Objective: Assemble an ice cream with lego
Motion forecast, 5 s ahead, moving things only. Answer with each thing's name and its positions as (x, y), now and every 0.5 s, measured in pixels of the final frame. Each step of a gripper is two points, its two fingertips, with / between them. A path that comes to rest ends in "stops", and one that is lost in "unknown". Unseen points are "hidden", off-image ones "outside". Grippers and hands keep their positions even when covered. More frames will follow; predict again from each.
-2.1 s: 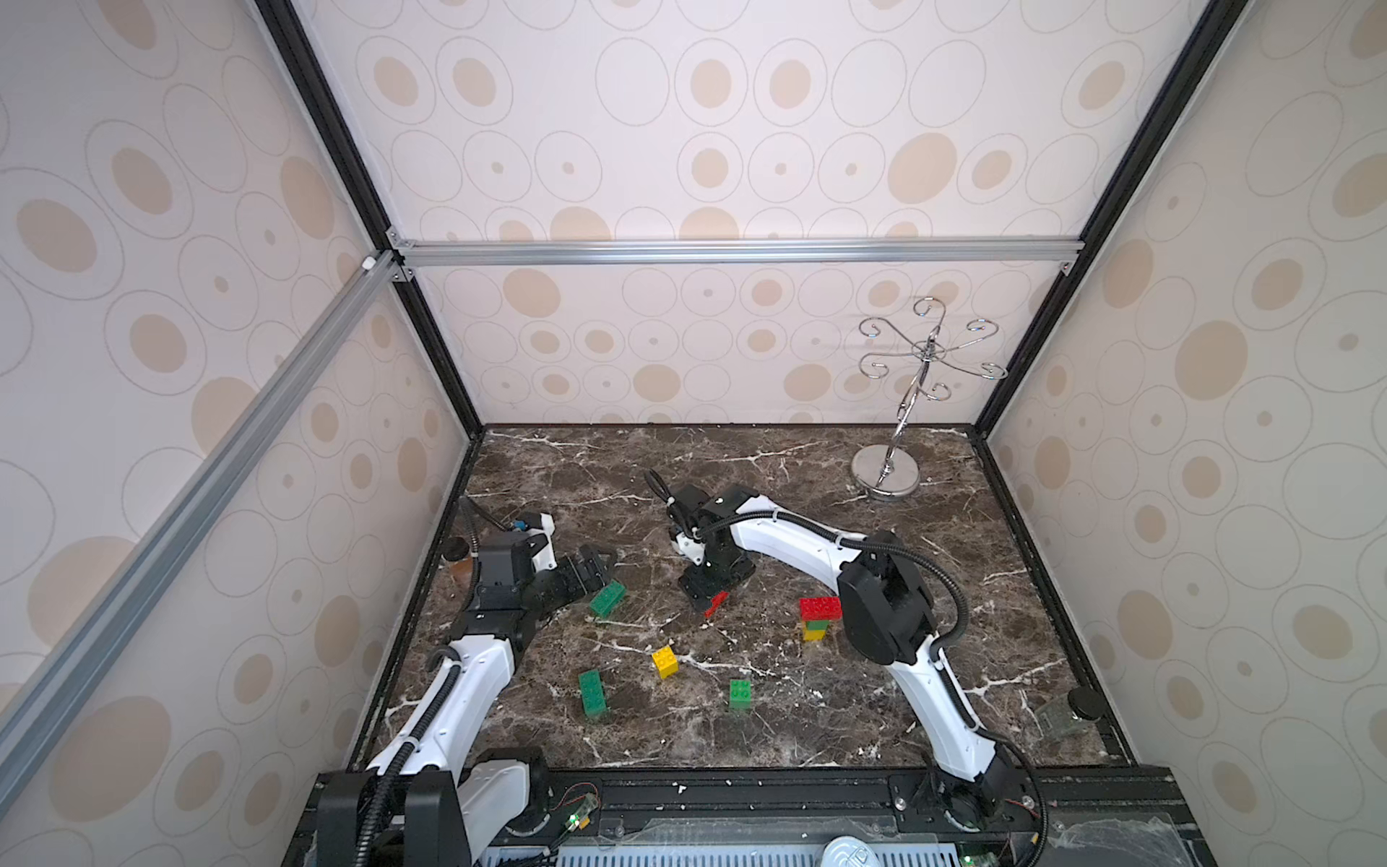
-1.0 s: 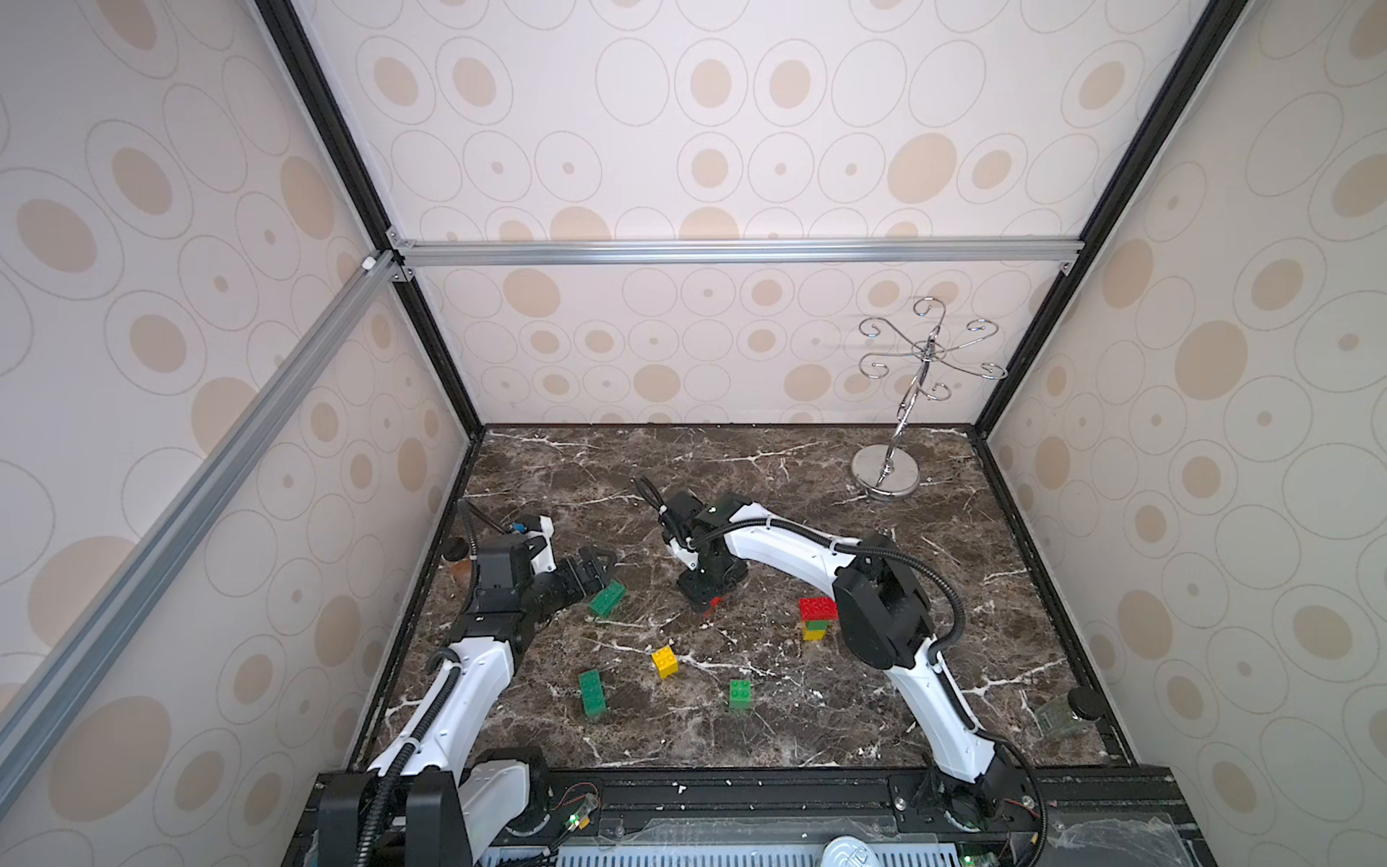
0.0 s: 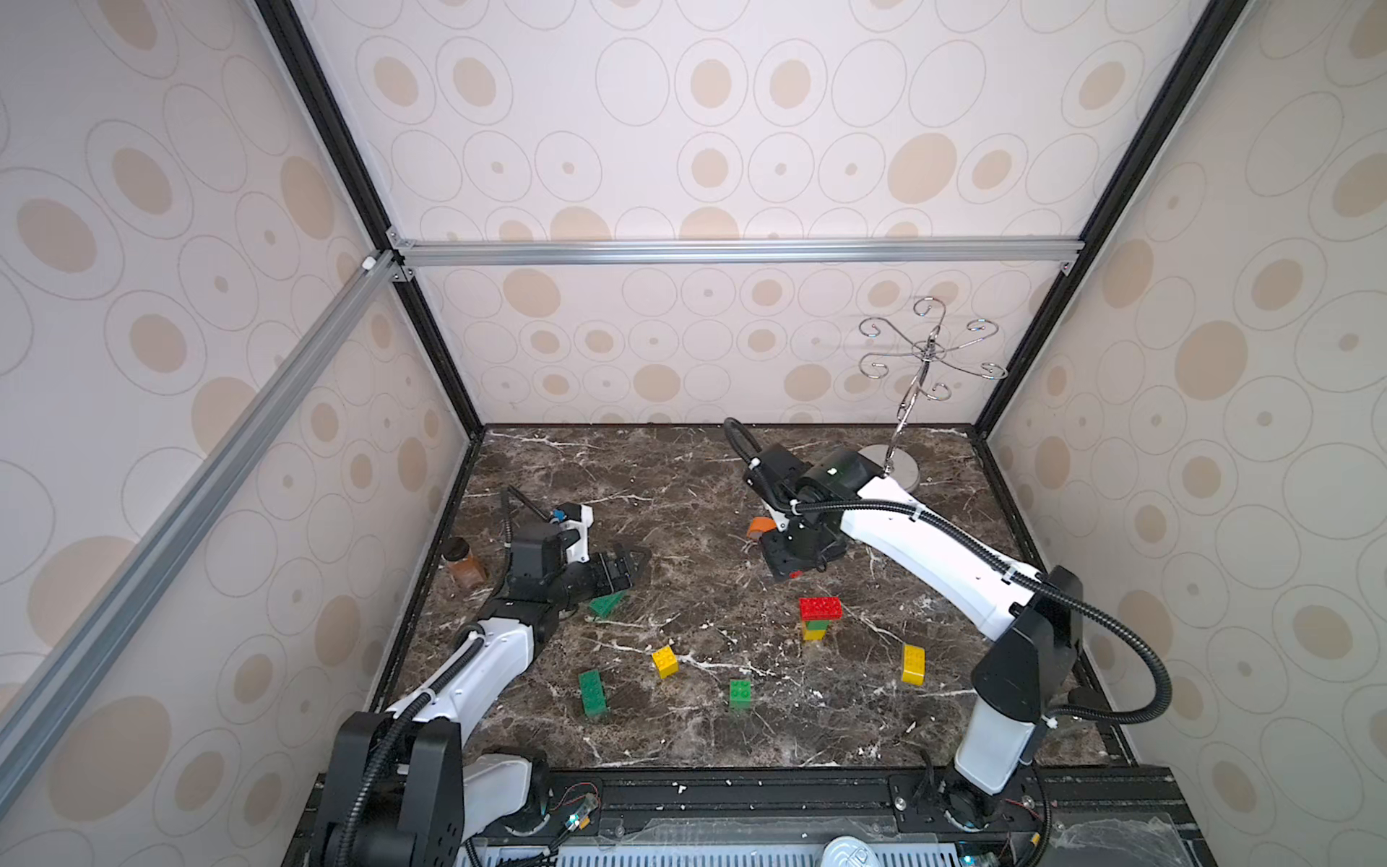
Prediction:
red lego brick: (798, 570) (815, 584) (825, 593) stops
robot's right gripper: (776, 569)/(810, 555) (808, 596)/(845, 590) (806, 596)/(842, 593) (806, 598)/(842, 595) (804, 602)/(841, 600) (805, 604)/(841, 600) (803, 607)/(839, 603) (802, 602)/(839, 603) (802, 602)/(839, 602) (798, 606)/(842, 607) (808, 603)/(860, 605)

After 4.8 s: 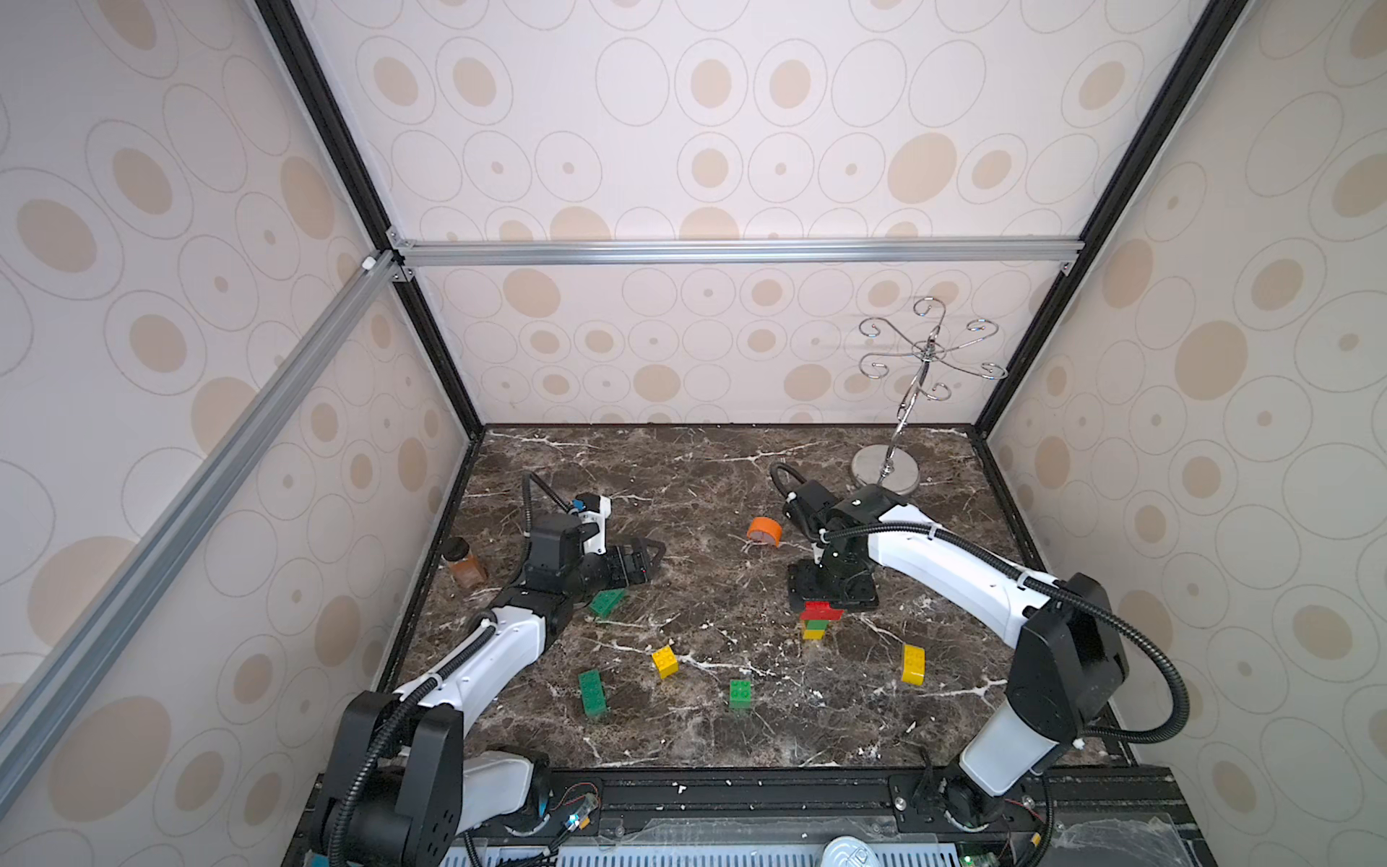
rounded yellow lego brick: (912, 665) (912, 665) (912, 665) (912, 665) (908, 665) (903, 664) (902, 663) (903, 658) (899, 635) (864, 572) (825, 571)
robot's right gripper: (798, 608)/(847, 609) (843, 603)/(900, 609) (890, 647)/(941, 668) (893, 659)/(938, 677) (890, 656)/(925, 669) (893, 656)/(920, 665) (896, 657)/(920, 665) (898, 660)/(917, 666) (904, 620)/(922, 624) (869, 574)/(883, 567) (830, 583)/(833, 568)

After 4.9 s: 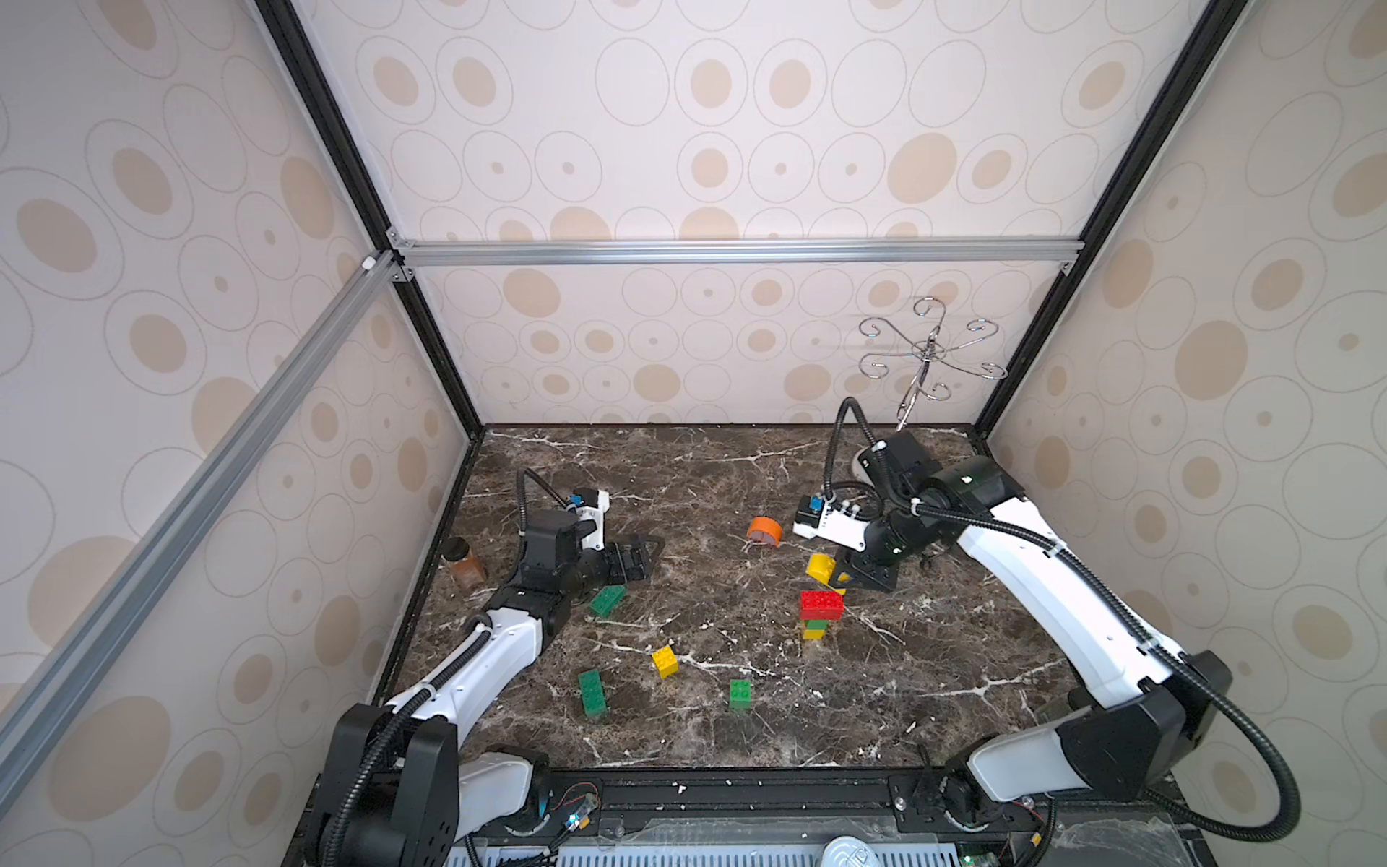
robot's right gripper: (834, 578)/(838, 563) (839, 576)/(837, 560) (831, 589)/(827, 573) (831, 594)/(827, 578) (832, 595)/(828, 580) stops

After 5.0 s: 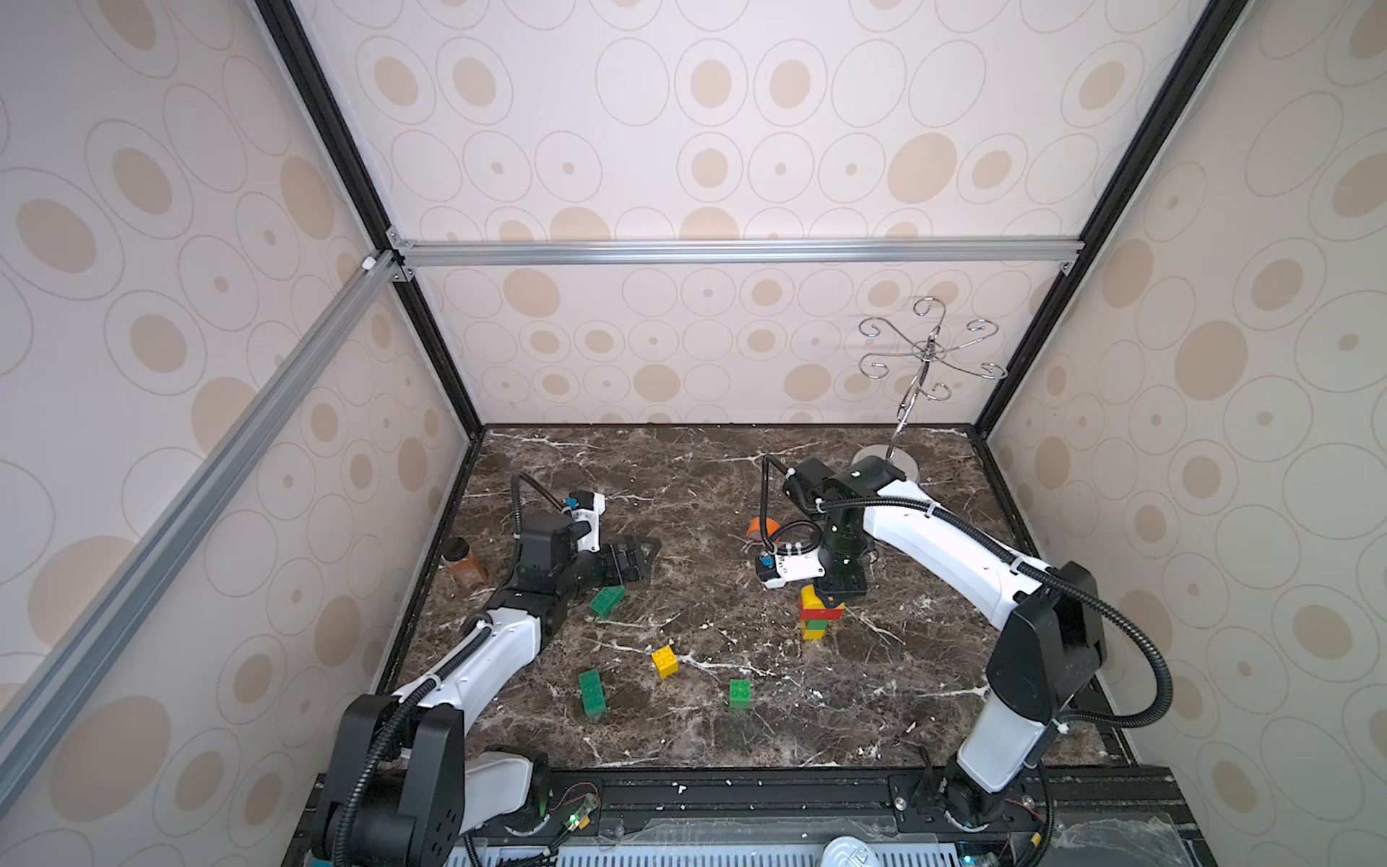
robot's right gripper: (829, 605)/(827, 589) (828, 606)/(826, 590) (828, 608)/(827, 593) (828, 605)/(827, 590) (828, 605)/(827, 590) (826, 612)/(824, 590) (824, 618)/(822, 583) (827, 605)/(843, 547) (821, 601)/(869, 564) (819, 607)/(878, 594) (802, 612)/(860, 601)

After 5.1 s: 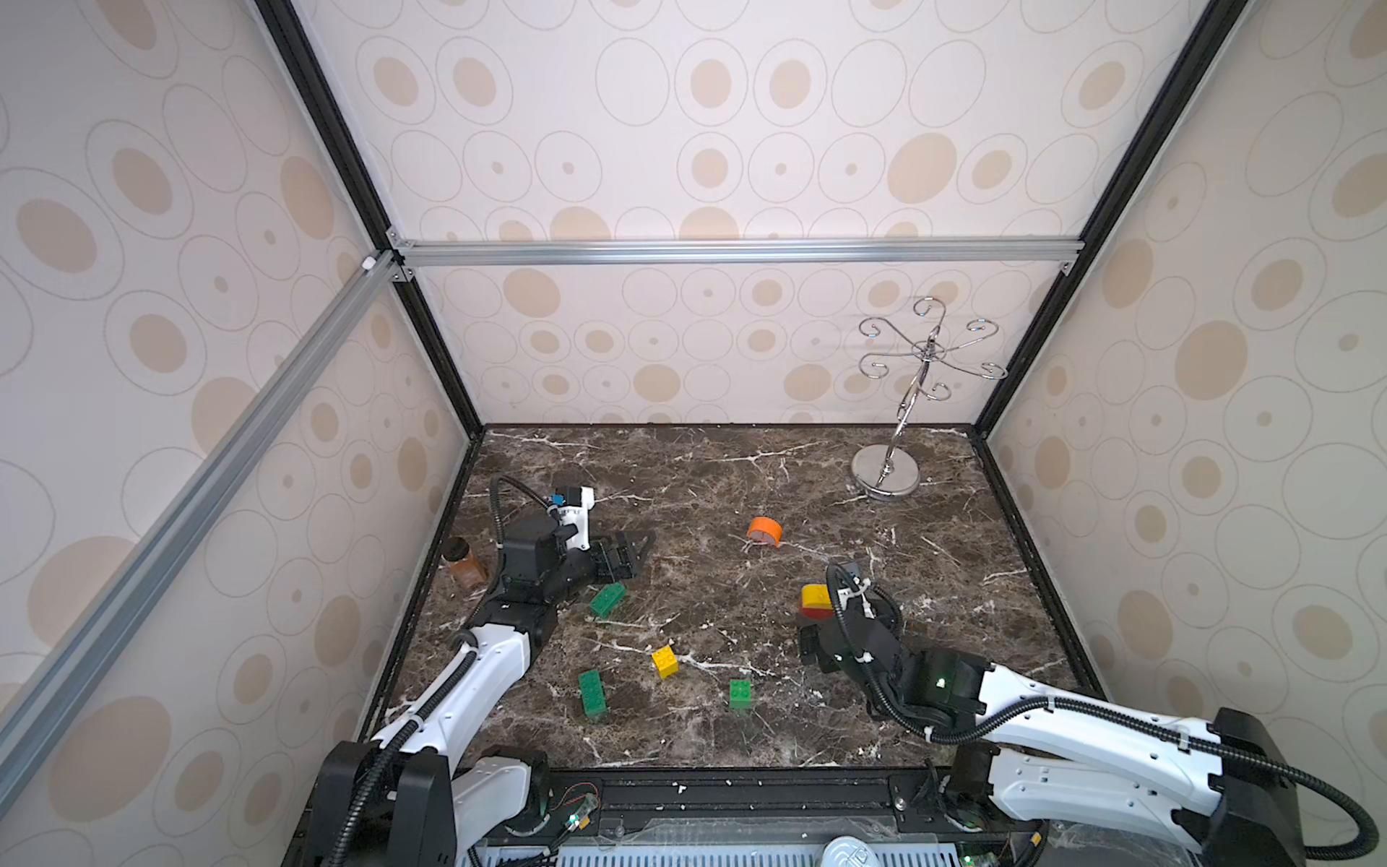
red lego brick: (821, 607) (821, 607) (821, 607) hidden hidden hidden hidden hidden hidden (852, 590) (851, 598)
rounded yellow lego brick: (819, 596) (819, 596) (819, 596) (819, 595) (819, 594) (820, 590) (823, 579) (826, 569) (845, 559) hidden hidden
red, green and yellow lego stack: (817, 620) (817, 620) (817, 620) hidden hidden hidden hidden hidden (852, 607) (857, 619) (858, 631)
robot's right gripper: (801, 614)/(858, 602) (801, 607)/(859, 599) (799, 607)/(856, 601) (800, 602)/(857, 599) (805, 601)/(846, 598) (806, 600)/(843, 598) (803, 600)/(839, 594) (813, 579)/(852, 573) (840, 568)/(879, 564) (836, 575)/(872, 569) (829, 593)/(863, 585)

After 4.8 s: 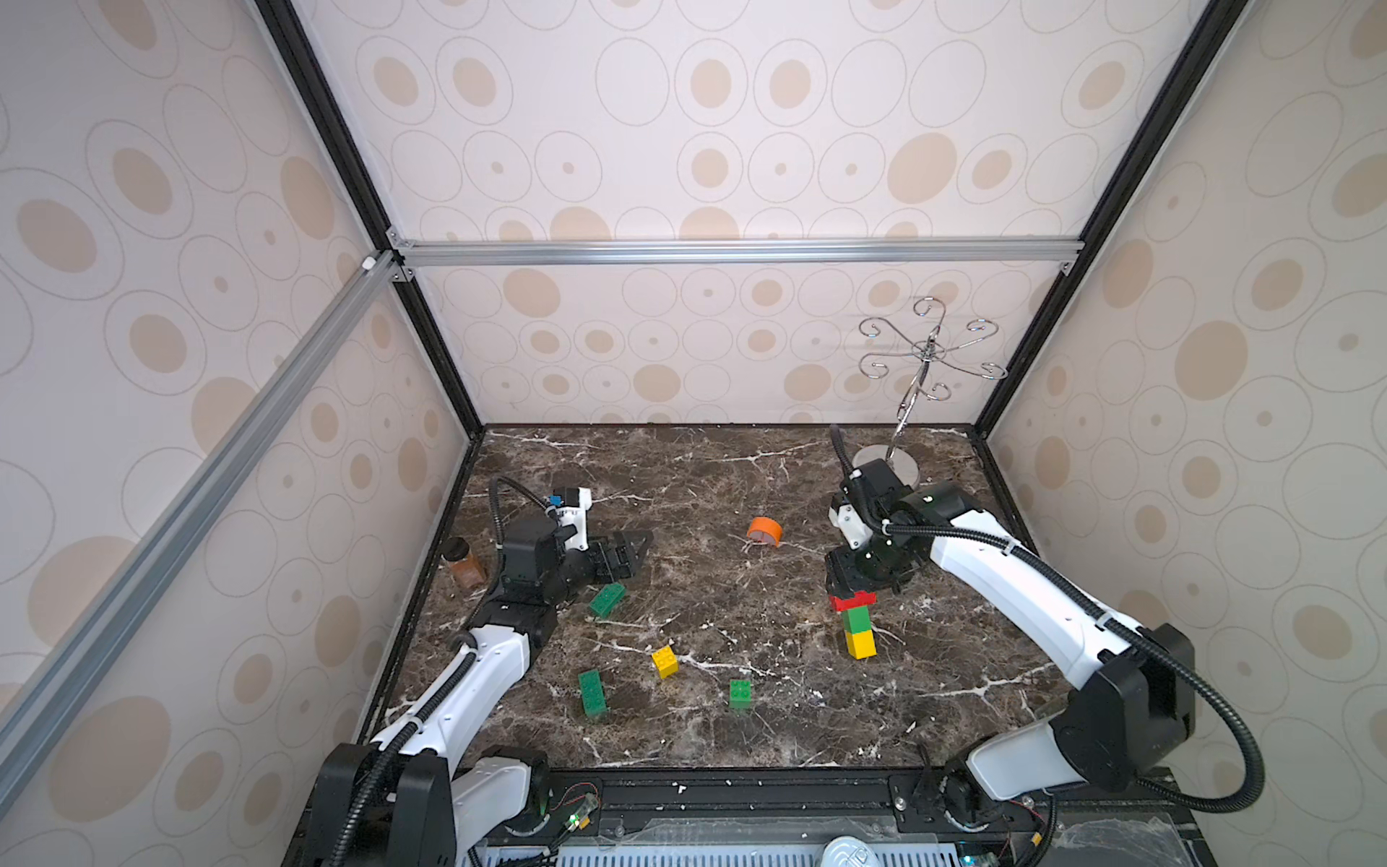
red lego brick: (852, 594) (849, 606) (846, 618) (848, 635) (850, 647) (848, 652) stops
rounded yellow lego brick: hidden hidden (841, 607) (844, 622) (845, 634) (843, 639) stops
red, green and yellow lego stack: (858, 626) (858, 640) (858, 653) (861, 669) (863, 680) stops
robot's right gripper: (833, 586)/(867, 578) (826, 600)/(859, 590) (826, 620)/(857, 609) (829, 638)/(859, 627) (830, 652)/(860, 641) (829, 658)/(859, 646) stops

